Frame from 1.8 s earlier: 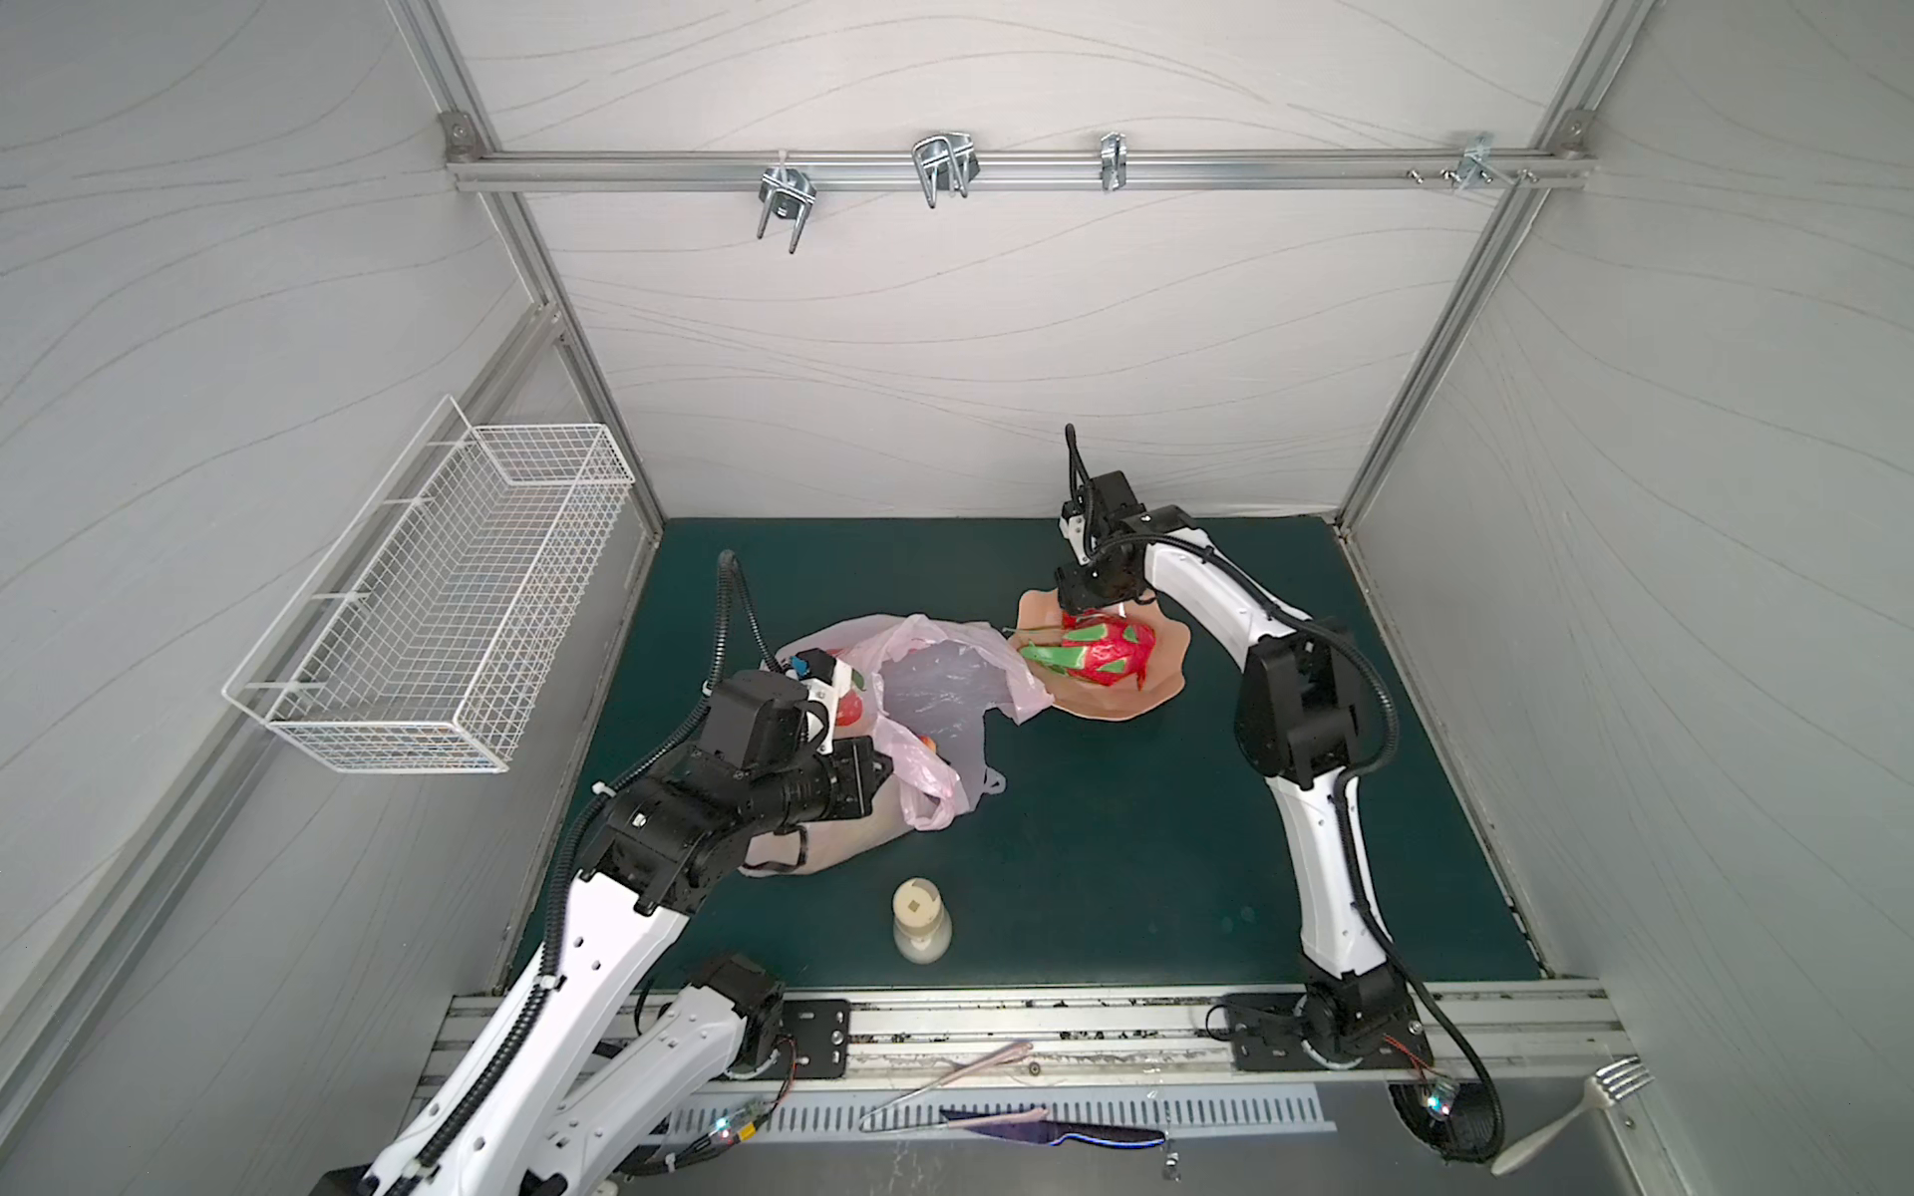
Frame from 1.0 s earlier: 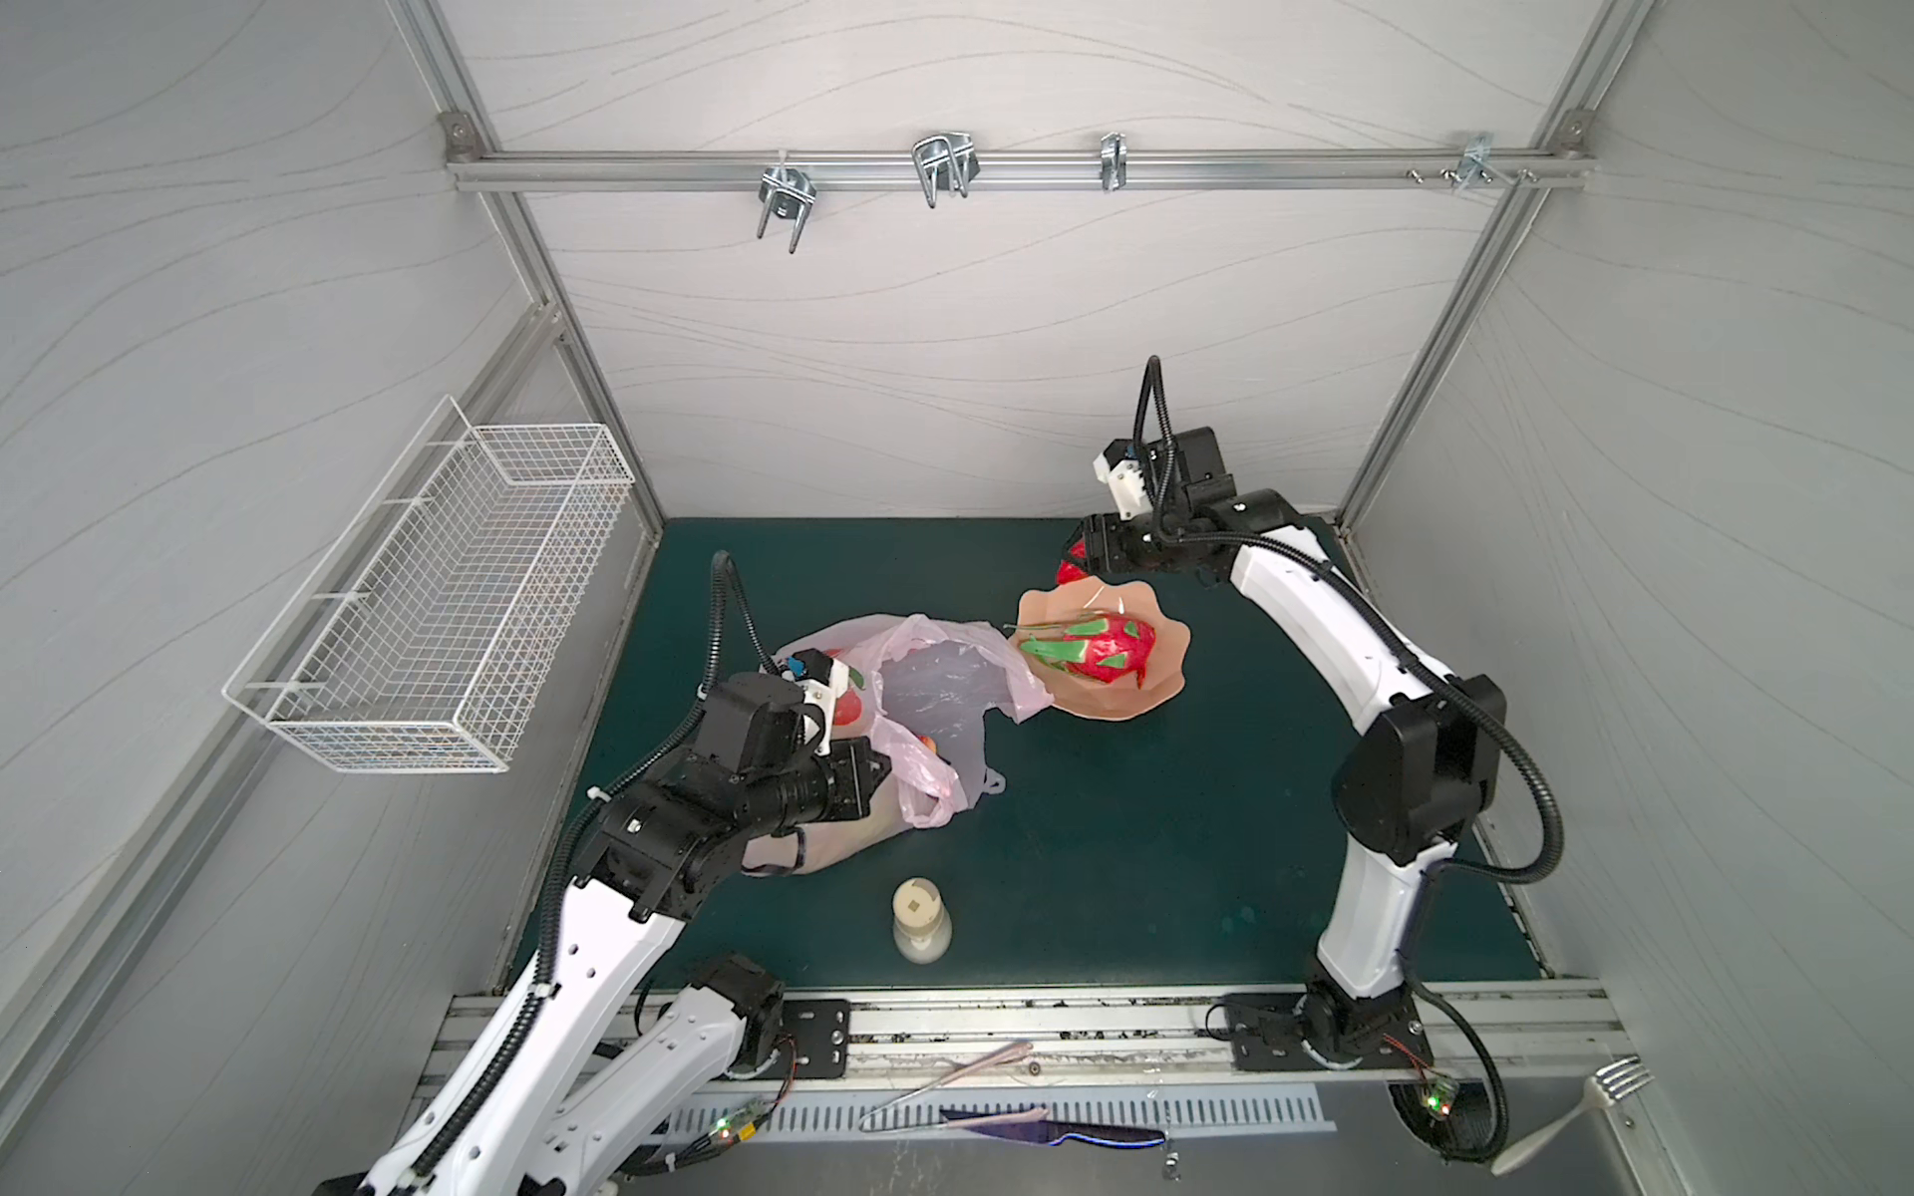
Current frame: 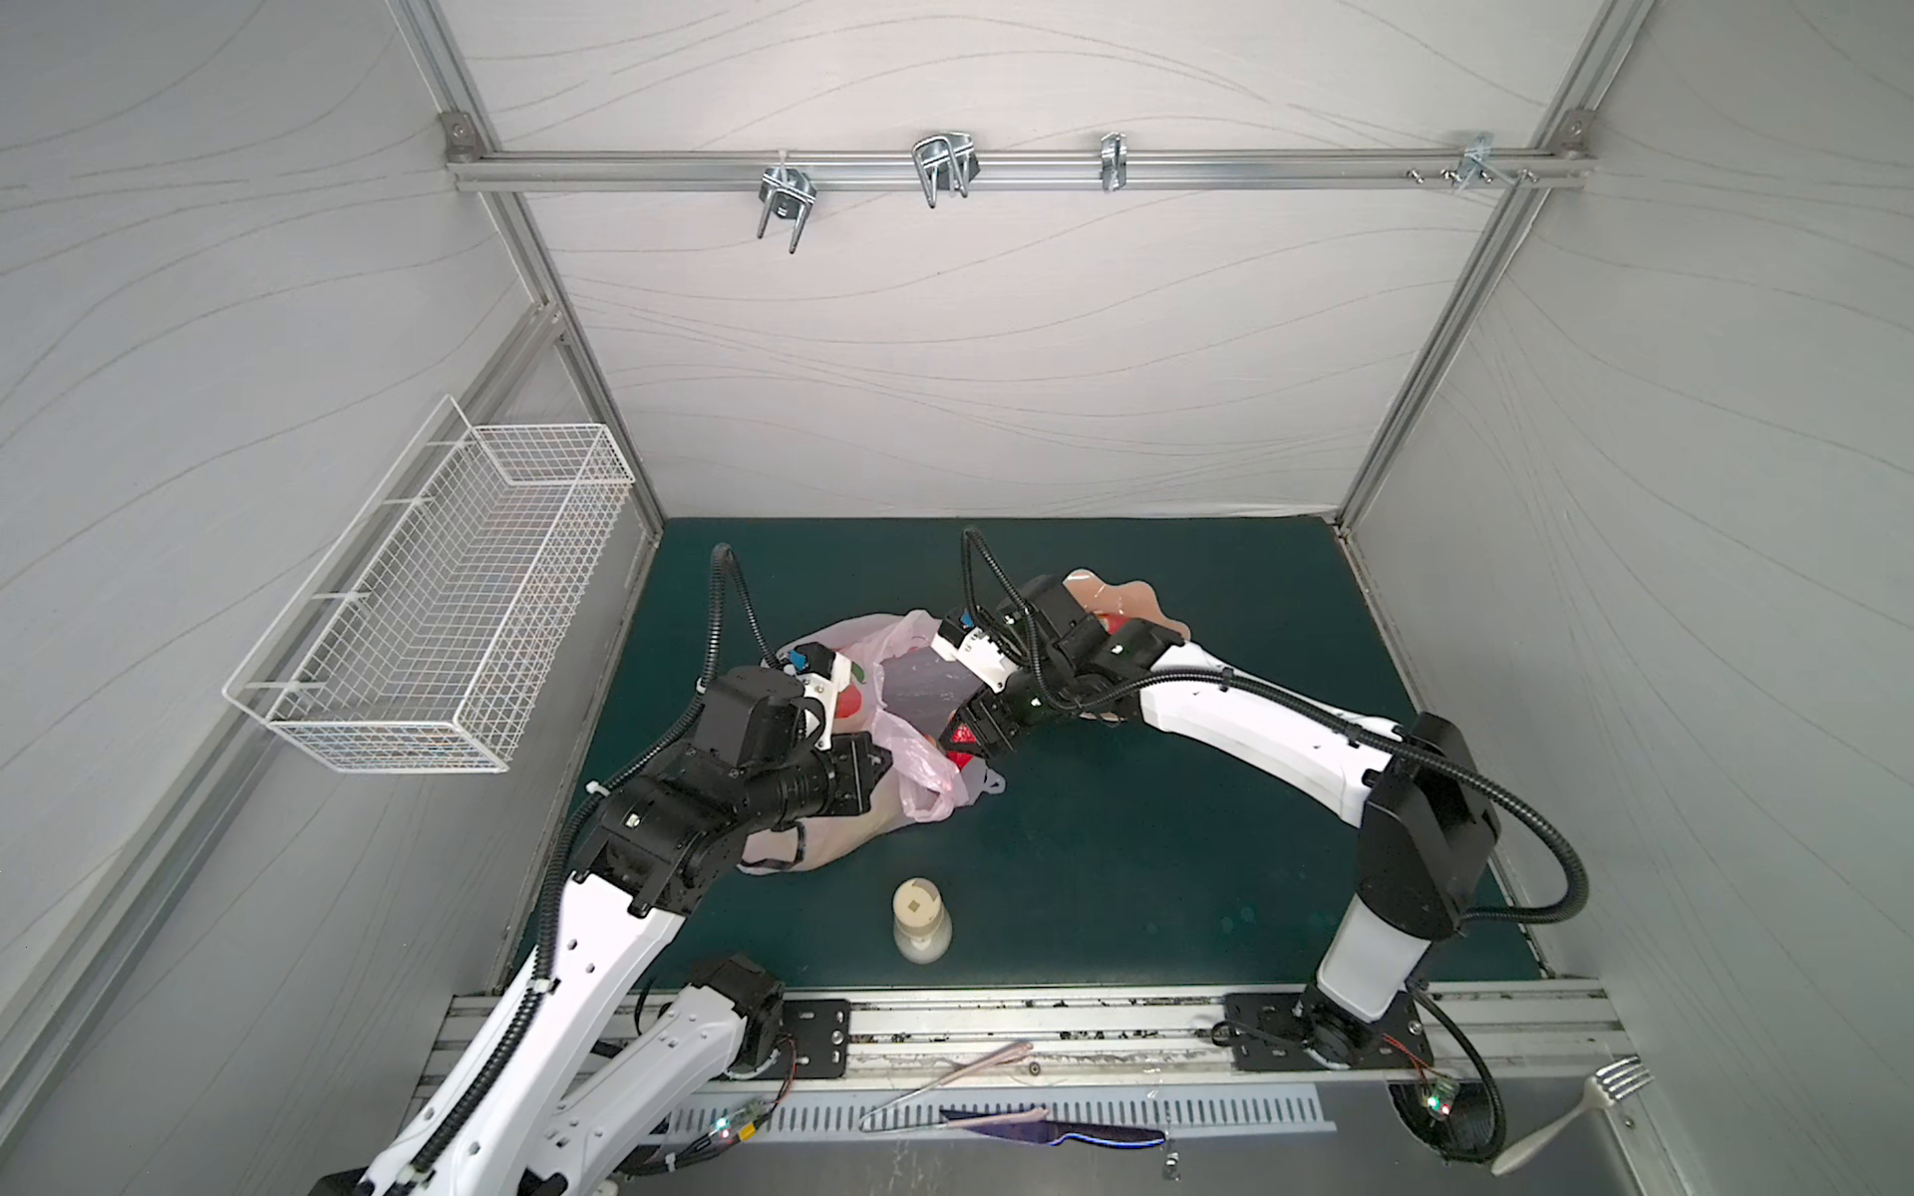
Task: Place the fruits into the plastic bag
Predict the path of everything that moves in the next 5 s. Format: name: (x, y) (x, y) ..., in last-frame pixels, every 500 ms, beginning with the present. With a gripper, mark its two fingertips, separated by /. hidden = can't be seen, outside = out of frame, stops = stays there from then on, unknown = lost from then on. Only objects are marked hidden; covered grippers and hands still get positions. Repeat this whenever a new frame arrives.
robot's right gripper: (945, 741)/(972, 715) (926, 740)/(952, 713) (871, 741)/(899, 721) (818, 752)/(854, 758) (834, 756)/(879, 769) (901, 726)/(945, 734) (1024, 656)/(1073, 656) (1073, 672)/(1125, 639) (1093, 684)/(1126, 632) (1089, 667)/(1116, 612) (1086, 639)/(1112, 579)

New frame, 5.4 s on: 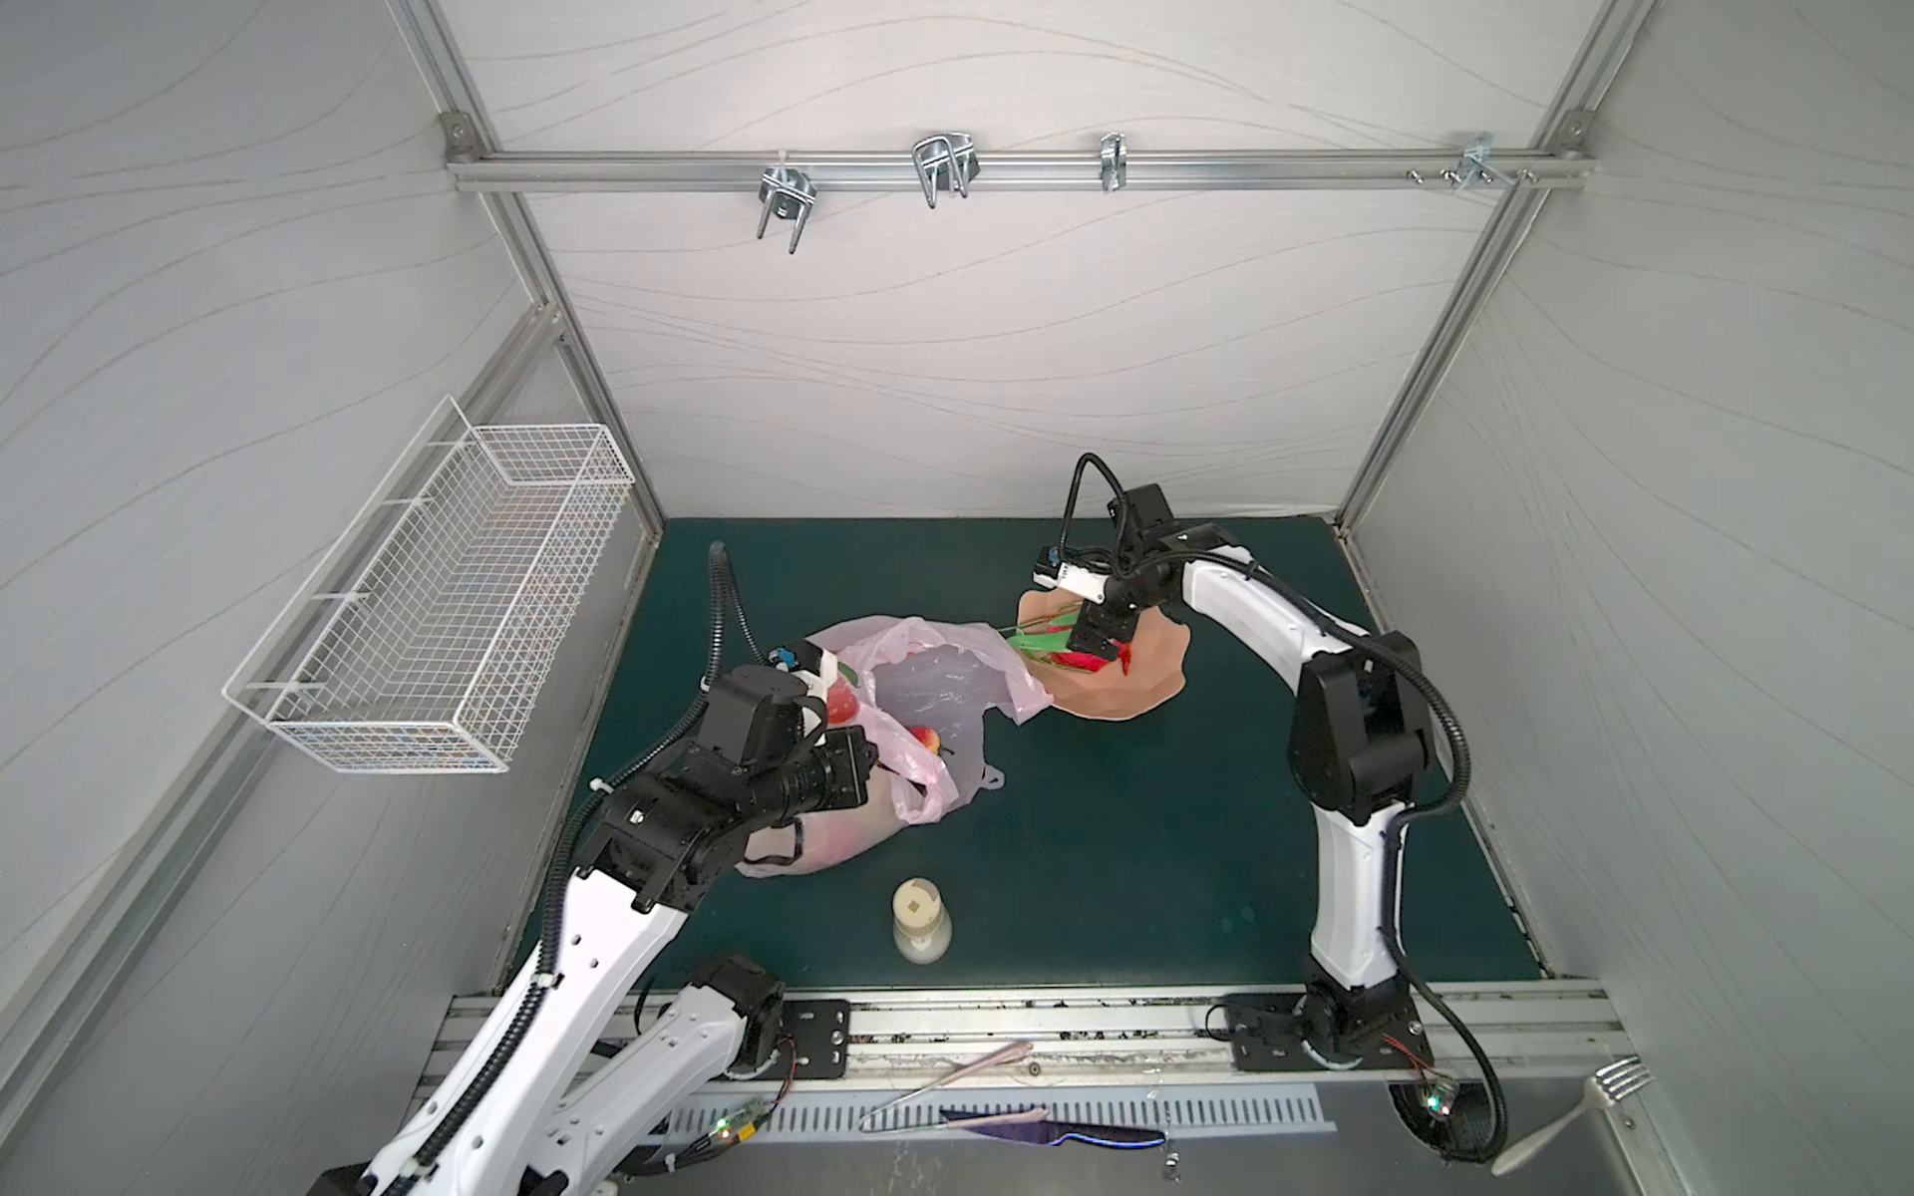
robot's right gripper: (1069, 646)/(1089, 588) (1069, 662)/(1086, 606) (1072, 659)/(1091, 606) (1081, 663)/(1103, 609) (1093, 590)/(1123, 543) (1104, 643)/(1137, 587) (1103, 665)/(1131, 613) (1100, 665)/(1126, 614) (1094, 659)/(1120, 612) (1096, 662)/(1125, 617) (1100, 623)/(1128, 586)

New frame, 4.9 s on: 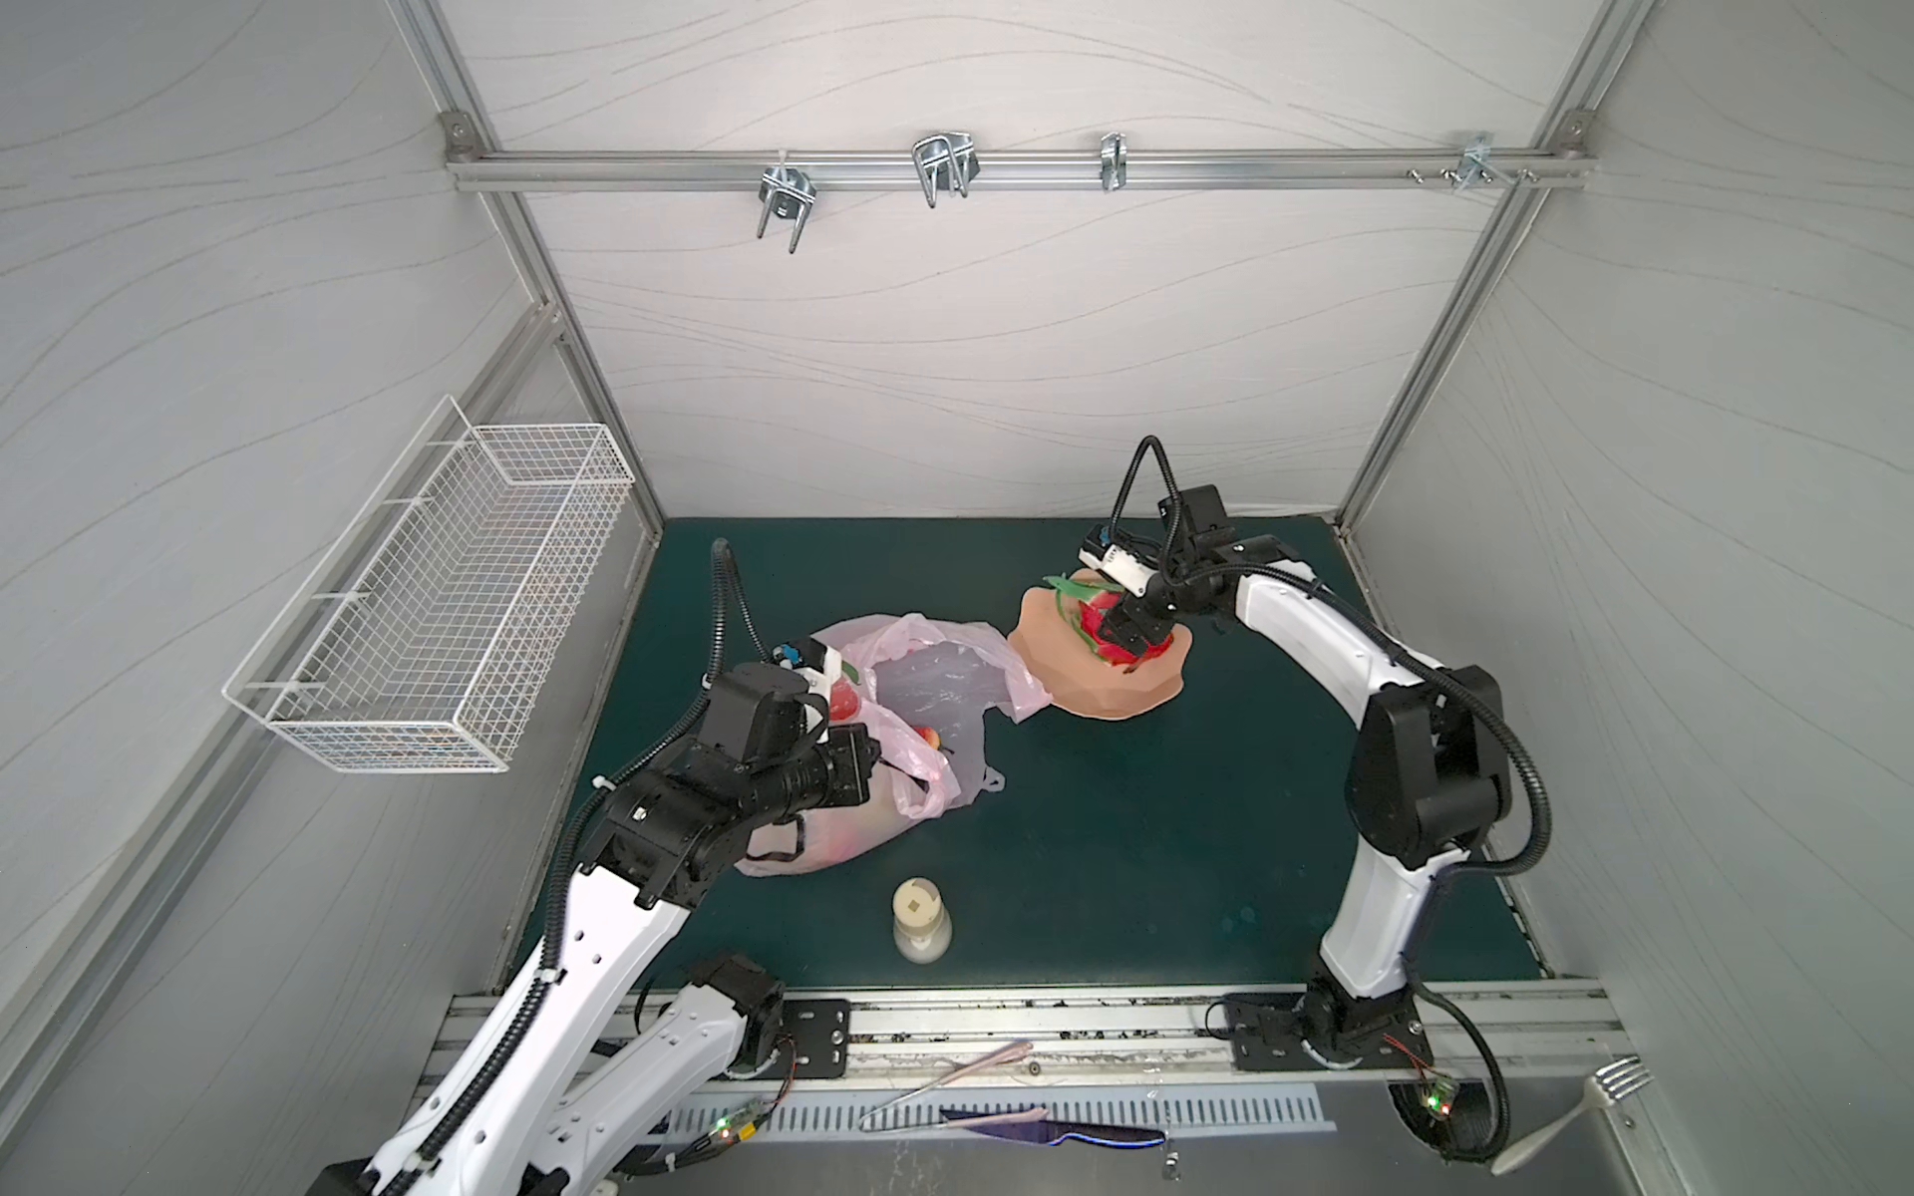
dragon fruit: (1115, 619) (1097, 643) (1097, 643) (1097, 643) (1095, 643) (1090, 643) (1086, 643) (1089, 645) (1104, 643) (1087, 639) (1041, 672)
robot's right gripper: (1099, 634)/(1131, 590) (1102, 630)/(1125, 602) (1085, 633)/(1130, 601) (1081, 639)/(1124, 612) (1077, 653)/(1119, 629) (1067, 654)/(1109, 629) (1061, 659)/(1103, 632) (1065, 659)/(1109, 631) (1076, 651)/(1124, 627) (1082, 617)/(1130, 596) (1016, 700)/(1051, 661)

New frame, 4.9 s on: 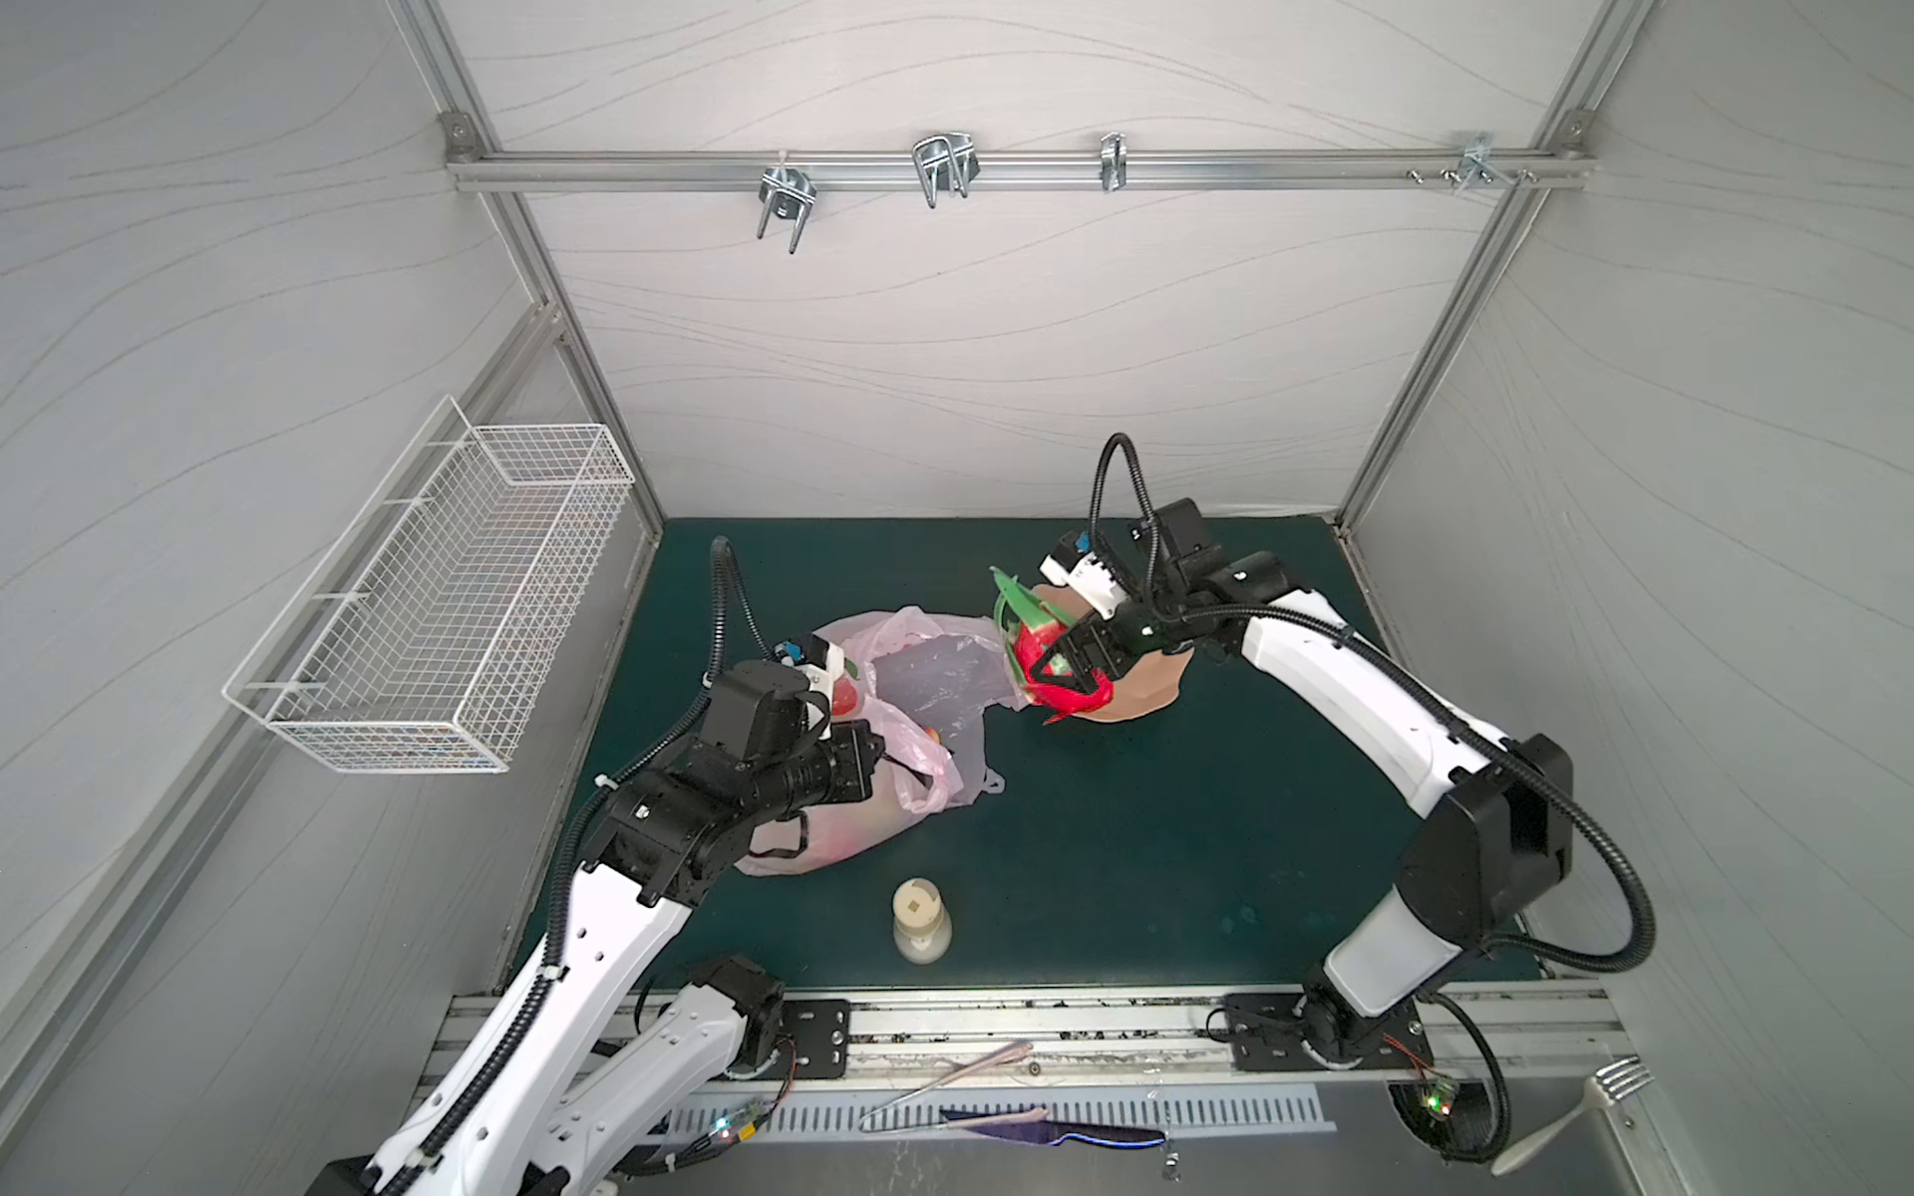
dragon fruit: (1053, 658) (993, 727) (984, 736) (959, 740) (936, 730) (921, 724) (926, 718) (913, 737) (903, 763) (918, 753) (918, 753)
robot's right gripper: (1034, 673)/(1072, 640) (973, 745)/(1002, 697) (963, 760)/(992, 709) (936, 763)/(964, 712) (903, 746)/(937, 702) (875, 732)/(919, 700) (891, 712)/(937, 684) (842, 739)/(891, 727) (829, 758)/(883, 756) (851, 719)/(903, 715) (868, 735)/(920, 732)

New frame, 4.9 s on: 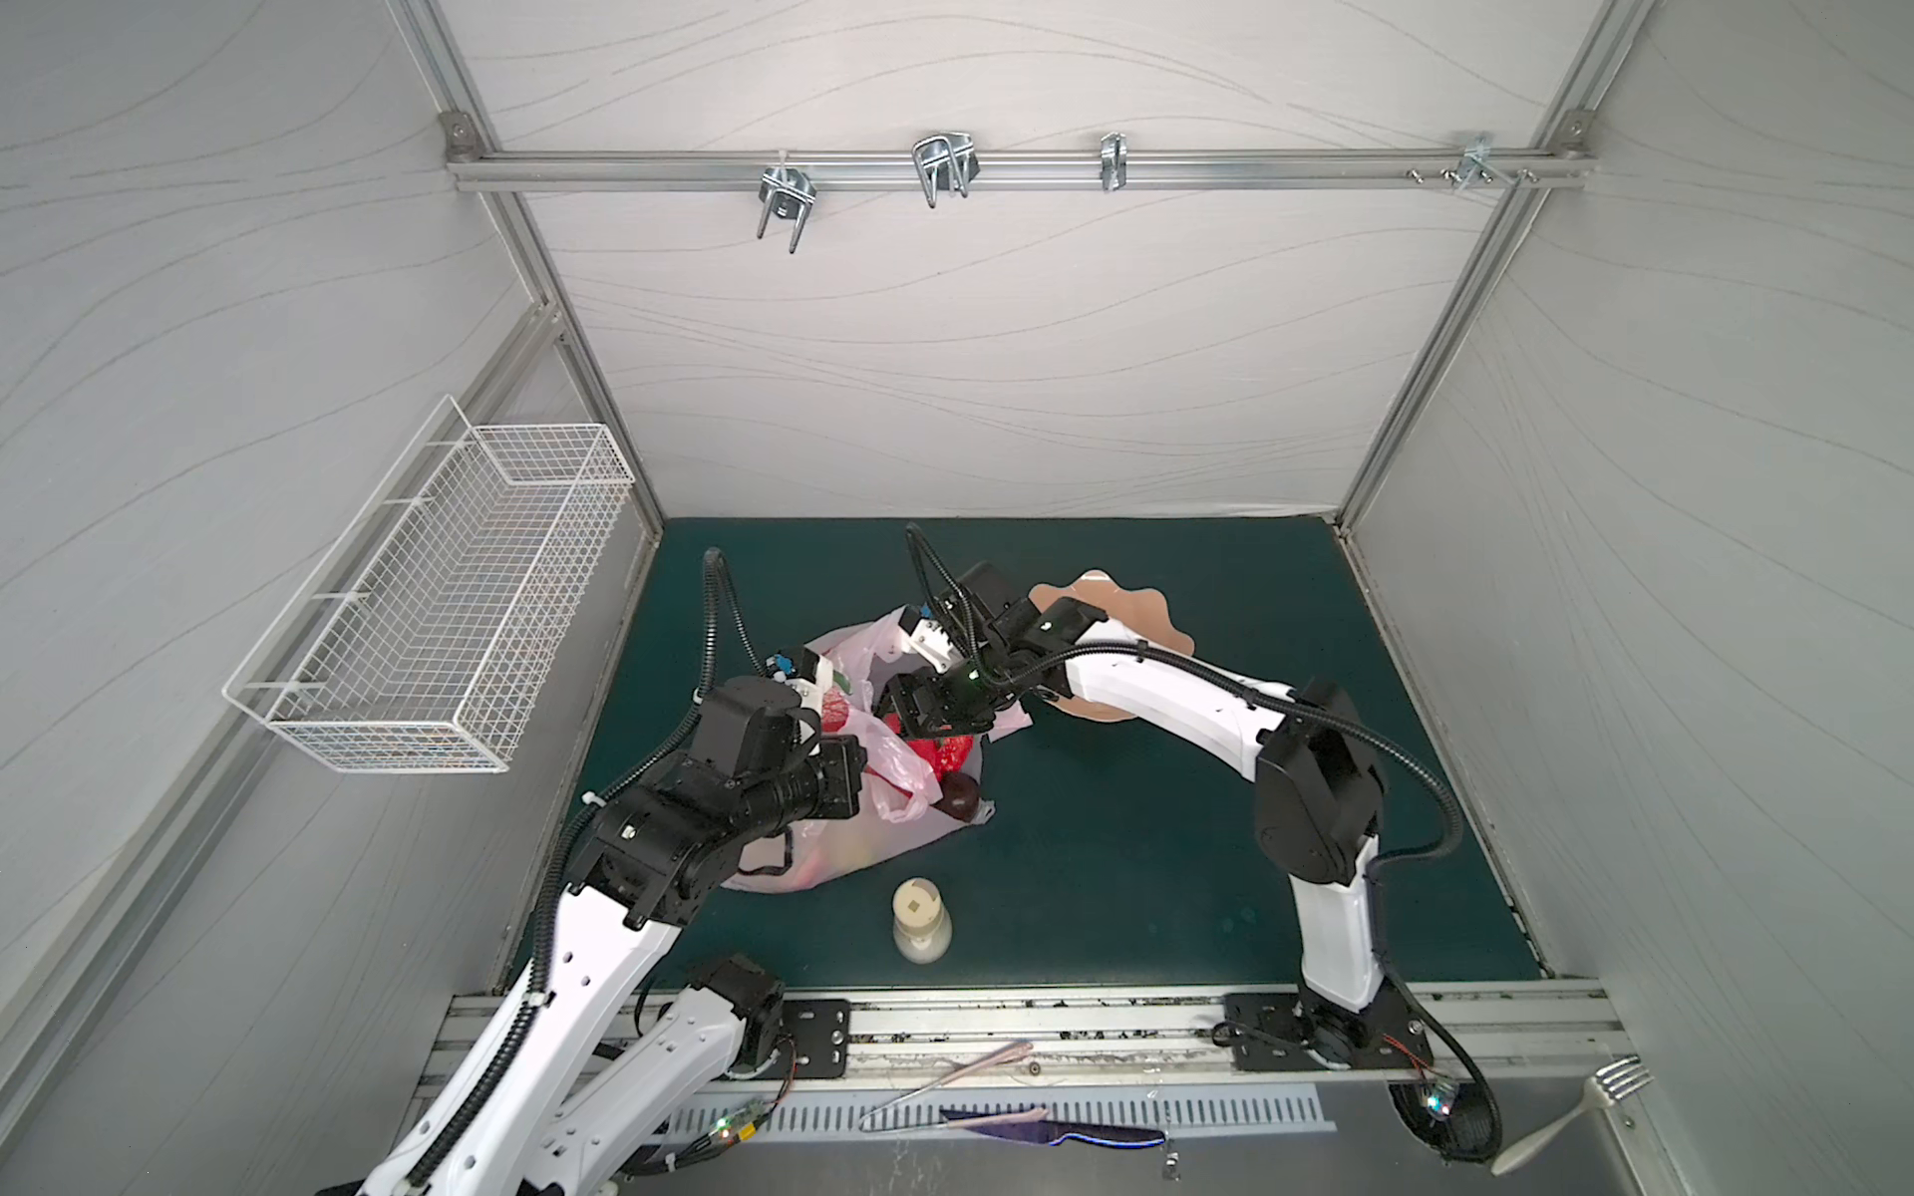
robot's left gripper: (861, 754)/(862, 754) (860, 755)/(861, 755) (863, 758)/(865, 758) (867, 764)/(881, 763) (857, 789)/(890, 773) (877, 837)/(917, 805) (930, 835)/(972, 799) (951, 812)/(986, 773) (952, 782)/(967, 765) (932, 750)/(933, 749) (928, 727)/(929, 727)
robot's right gripper: (867, 739)/(919, 736) (880, 722)/(929, 718) (958, 698)/(1014, 679) (998, 747)/(1051, 714) (989, 737)/(1029, 710) (990, 732)/(1024, 708) (992, 736)/(1027, 712) (990, 735)/(1024, 712) (991, 732)/(1018, 715) (1003, 715)/(1005, 714) (1010, 701)/(1011, 701)

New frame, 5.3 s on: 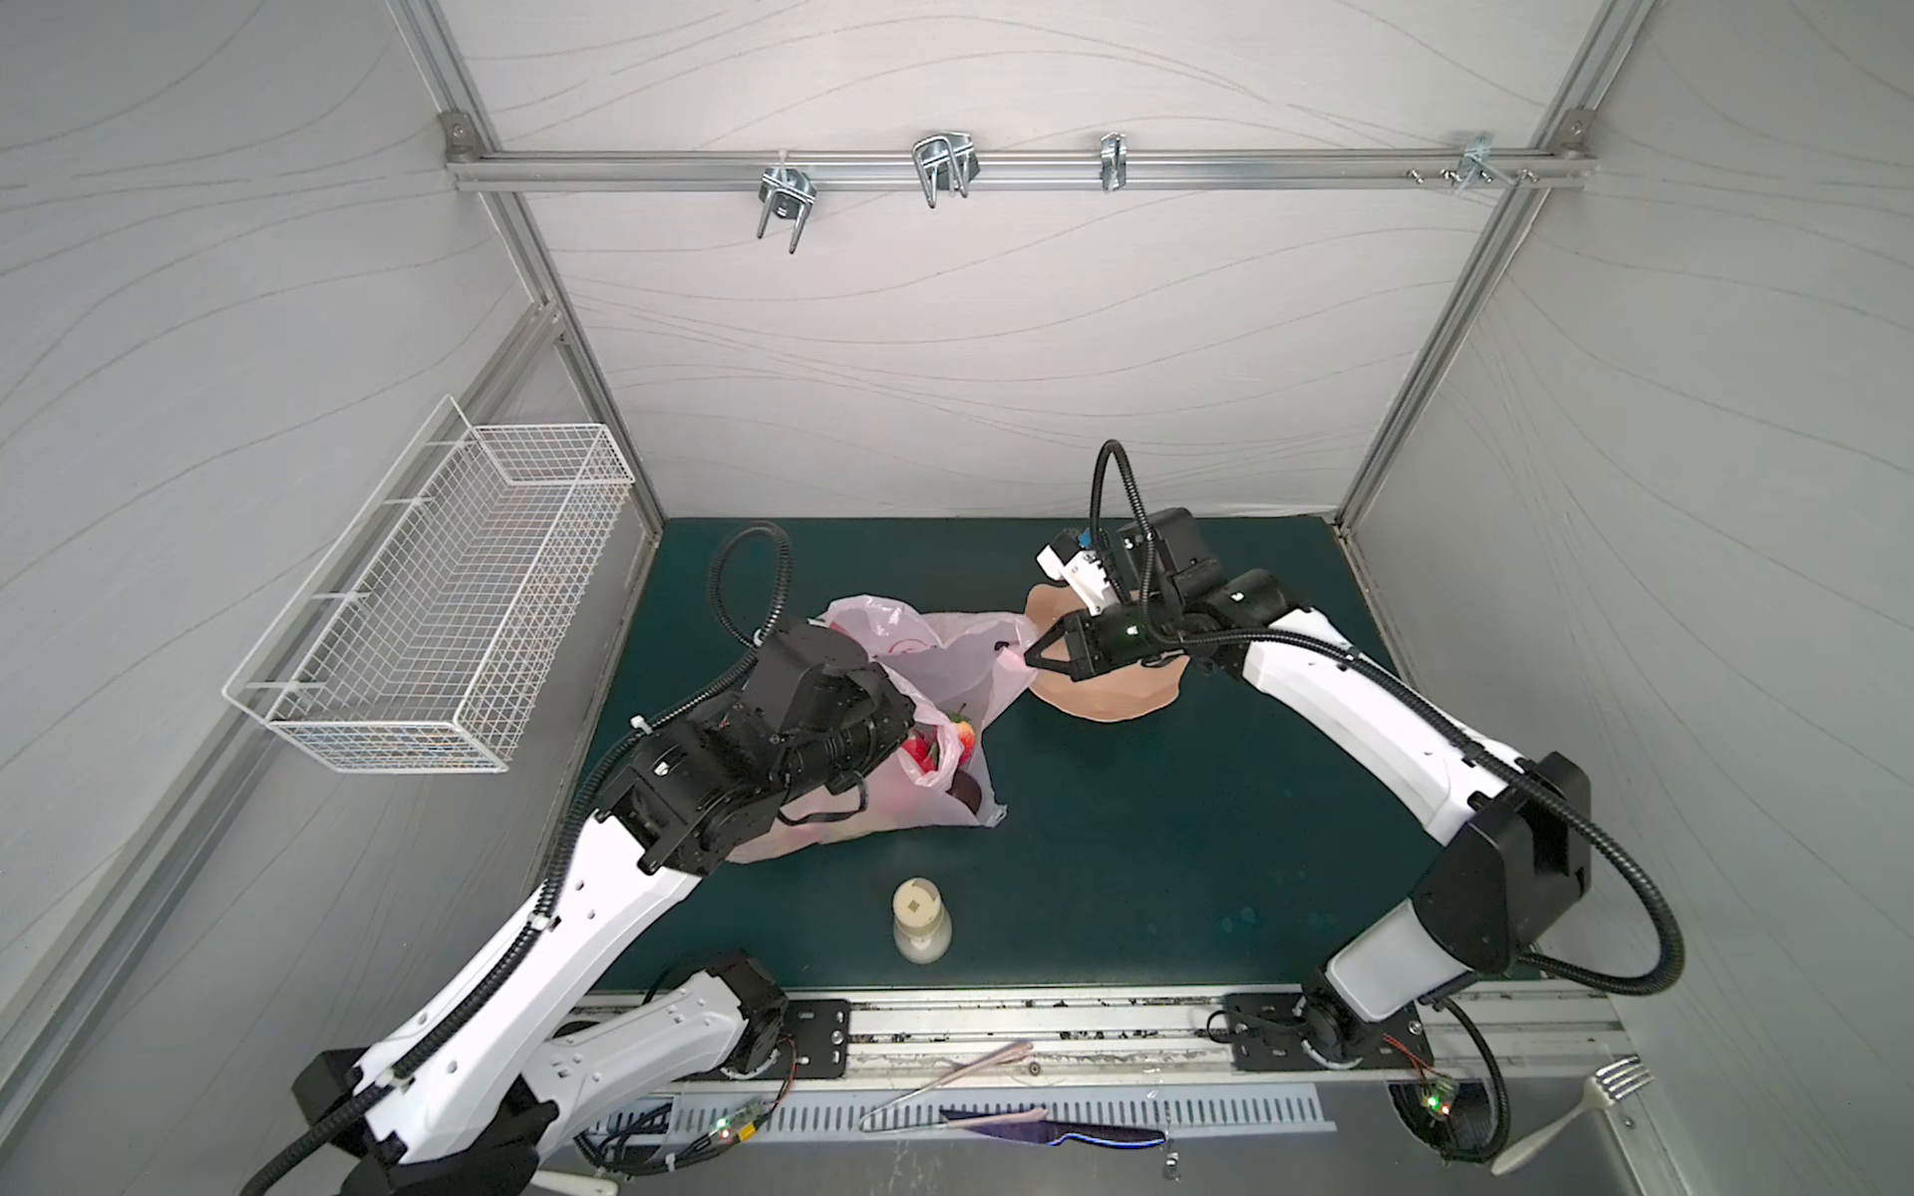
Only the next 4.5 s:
pink plastic bag: (879, 730) (897, 718) (940, 714) (972, 715) (983, 726) (987, 754) stops
dragon fruit: (924, 745) (960, 694) (1000, 718) (1023, 740) (1023, 753) (1037, 770) hidden hidden hidden (1068, 801)
red-yellow apple: (960, 739) hidden hidden (1068, 722) (1068, 743) (1082, 758) hidden hidden hidden hidden
dark purple fruit: (963, 789) hidden hidden (1024, 773) (1045, 797) (1041, 837) hidden hidden hidden hidden
yellow bananas: hidden (894, 697) (942, 705) (971, 717) (969, 732) (972, 744) hidden hidden hidden hidden
robot's left gripper: (906, 703)/(907, 702) (846, 656)/(847, 655) (818, 633)/(819, 632) (851, 621)/(852, 621) (860, 650)/(861, 649) (851, 683)/(884, 675) (826, 711)/(868, 699) (792, 678)/(853, 658) (879, 752)/(958, 754) (910, 753)/(995, 728)
robot's right gripper: (1026, 661)/(1027, 660) (1064, 618)/(1065, 618) (1135, 586)/(1136, 586) (1147, 588)/(1148, 588) (1103, 615)/(1105, 615) (1095, 605)/(1111, 607) (1115, 606)/(1157, 608) (1136, 657)/(1175, 647) (1100, 933)/(1137, 855) (1079, 850)/(1128, 786)

